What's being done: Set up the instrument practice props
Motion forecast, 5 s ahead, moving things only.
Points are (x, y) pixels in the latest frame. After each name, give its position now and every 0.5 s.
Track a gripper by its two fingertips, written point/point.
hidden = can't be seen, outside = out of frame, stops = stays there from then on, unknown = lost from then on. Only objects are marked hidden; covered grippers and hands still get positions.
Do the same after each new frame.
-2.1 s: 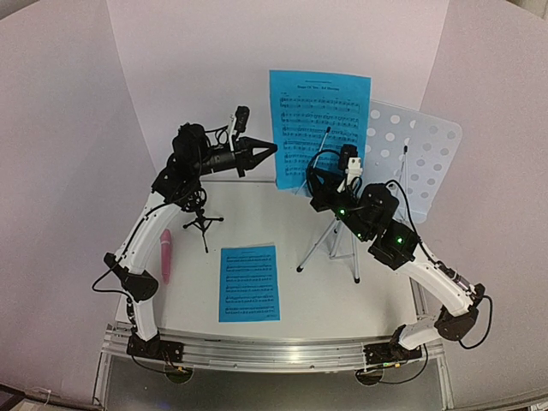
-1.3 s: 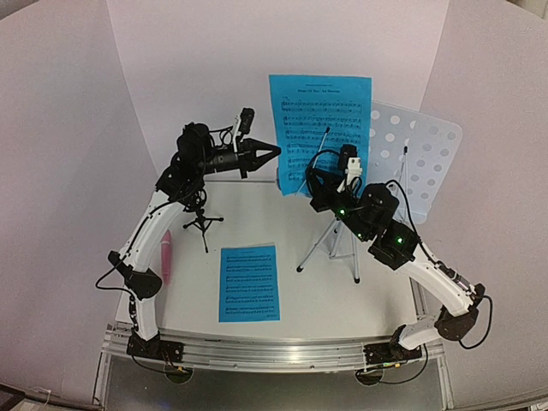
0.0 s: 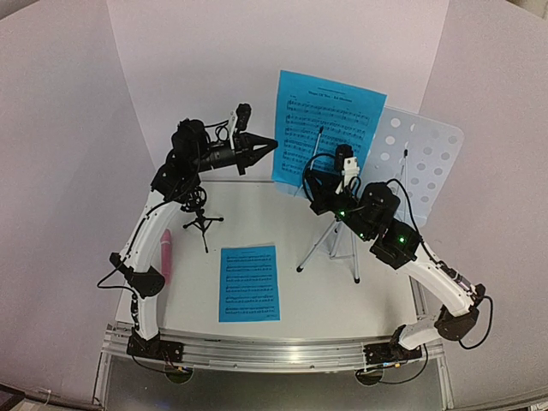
left gripper: (277, 146)/(277, 142) (279, 147)/(279, 144) (280, 148)/(280, 145) (281, 147)/(281, 144) (281, 147)/(281, 144) (281, 146)/(281, 144) (281, 147)/(280, 142) (273, 156)/(269, 143) (249, 196)/(240, 178) (219, 256)/(205, 240) (211, 299)/(202, 286)
right gripper: (305, 172)/(309, 170) (305, 172)/(310, 170) (307, 173)/(311, 170) (306, 173)/(311, 171) (306, 175)/(310, 172) (305, 177)/(309, 174) (304, 179)/(311, 175) (302, 189)/(316, 183) (288, 229)/(304, 222) (266, 288)/(275, 280) (266, 288)/(268, 274)

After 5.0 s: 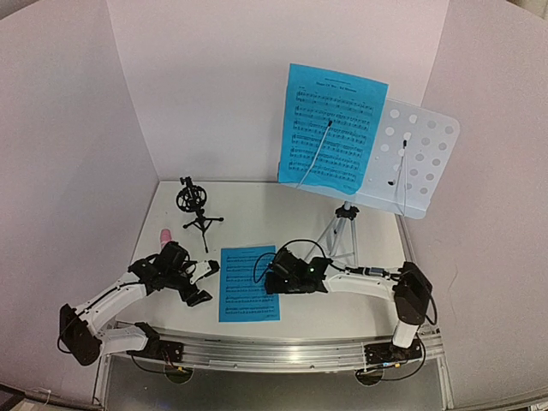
blue sheet music without title: (249, 283) (249, 283) (248, 284) (246, 284) (249, 283) (254, 285) (254, 280) (251, 268) (249, 259) (252, 253) (250, 250)
left gripper: (211, 297)/(202, 285) (213, 311)/(208, 295) (217, 312)/(213, 296) (220, 310)/(215, 296) (221, 310)/(216, 295) (219, 286)/(211, 271) (215, 263)/(204, 250) (218, 258)/(206, 248) (225, 252)/(211, 242) (225, 248)/(213, 237) (225, 245)/(219, 239)
right gripper: (266, 290)/(268, 276) (262, 270)/(263, 256) (259, 262)/(261, 254) (257, 263)/(260, 259) (262, 269)/(264, 265) (265, 267)/(267, 264) (263, 258)/(265, 255) (260, 246)/(262, 244) (258, 238)/(260, 236) (266, 233)/(267, 229) (267, 233)/(273, 227)

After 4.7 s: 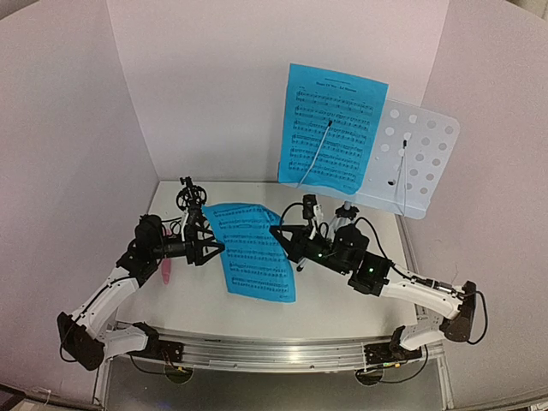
blue sheet music without title: (253, 251) (249, 249) (246, 255) (248, 257) (248, 243) (253, 232) (260, 217) (272, 198) (292, 178) (307, 166) (318, 148)
left gripper: (224, 247)/(214, 236) (226, 244)/(222, 240) (224, 253)/(224, 250) (225, 256)/(224, 254) (224, 245)/(223, 242) (227, 233)/(226, 230) (233, 221)/(232, 217) (241, 218)/(240, 215) (260, 204)/(259, 201) (278, 191)/(277, 188) (300, 176)/(299, 173)
right gripper: (270, 230)/(271, 227) (266, 234)/(273, 228) (274, 235)/(284, 225) (282, 239)/(286, 234) (287, 245)/(300, 229) (288, 235)/(303, 216) (292, 228)/(298, 221) (302, 218)/(304, 215) (321, 207)/(322, 203) (331, 200)/(333, 197) (373, 198)/(382, 192)

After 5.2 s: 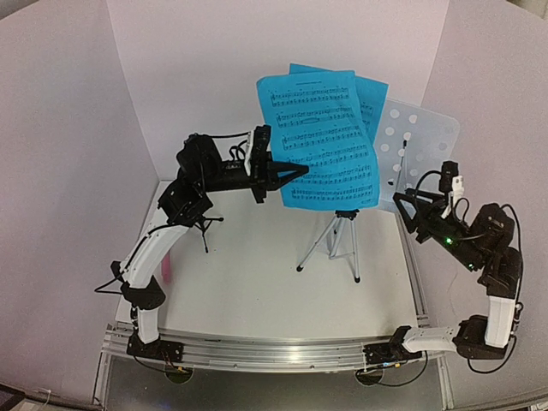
blue sheet music without title: (322, 140) (326, 146) (330, 152) (336, 158) (339, 158) (338, 153) (338, 154) (338, 154) (341, 153) (352, 154) (357, 152)
left gripper: (309, 170)/(308, 167) (318, 178)/(317, 176) (324, 187)/(323, 185) (325, 192)/(323, 190) (325, 190)/(323, 189) (325, 187)/(324, 185) (325, 187)/(324, 186) (326, 188)/(324, 186) (330, 189)/(328, 187) (339, 189)/(338, 187) (341, 183)/(339, 182)
right gripper: (394, 197)/(407, 190) (390, 185)/(408, 182) (393, 175)/(416, 175) (402, 172)/(421, 173) (404, 174)/(416, 174) (403, 176)/(421, 176) (402, 172)/(411, 172) (404, 174)/(409, 174) (407, 179)/(411, 178) stops

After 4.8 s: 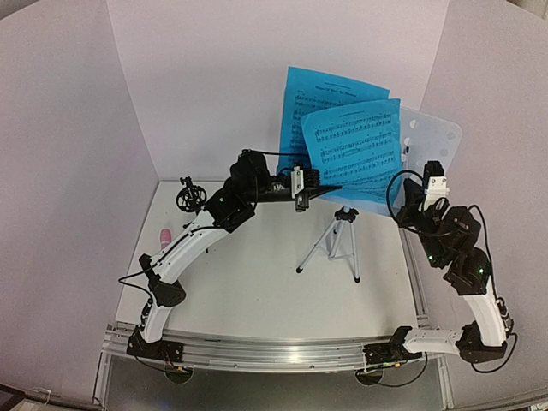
blue sheet music with title: (329, 130) (330, 130) (332, 128) (324, 125) (321, 126) (321, 126) (311, 126) (329, 127) stops
blue sheet music without title: (356, 151) (358, 152) (359, 149) (358, 151) (357, 152) (359, 152) (364, 149) (366, 150) (366, 150) (373, 151) (378, 151)
left gripper: (342, 187)/(340, 185) (341, 180)/(339, 178) (343, 179)/(342, 176) (347, 186)/(337, 164) (347, 188)/(335, 163) (349, 195)/(333, 163) (344, 192)/(329, 157) (337, 173)/(330, 157) (335, 159)/(333, 158) (342, 159)/(341, 158) (348, 164)/(341, 157)

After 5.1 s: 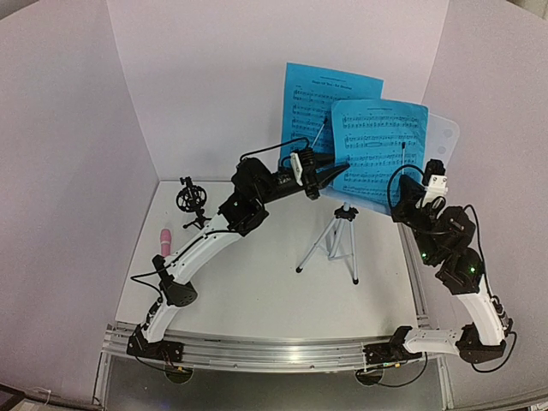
left gripper: (349, 165)/(341, 157) (348, 161)/(339, 152) (350, 159)/(341, 153) (353, 169)/(342, 155) (353, 176)/(341, 154) (343, 181)/(332, 150) (327, 189)/(316, 153) (311, 198)/(301, 160) (296, 208)/(288, 168) (291, 213)/(283, 173) (291, 213)/(283, 173)
right gripper: (401, 176)/(404, 175) (403, 176)/(408, 175) (402, 176)/(406, 175) (401, 176)/(408, 175) (405, 173)/(423, 170) (419, 161)/(446, 153) (409, 151)/(438, 141) (401, 146)/(430, 138) (396, 141)/(426, 135) (412, 148)/(442, 144) (413, 148)/(441, 143)

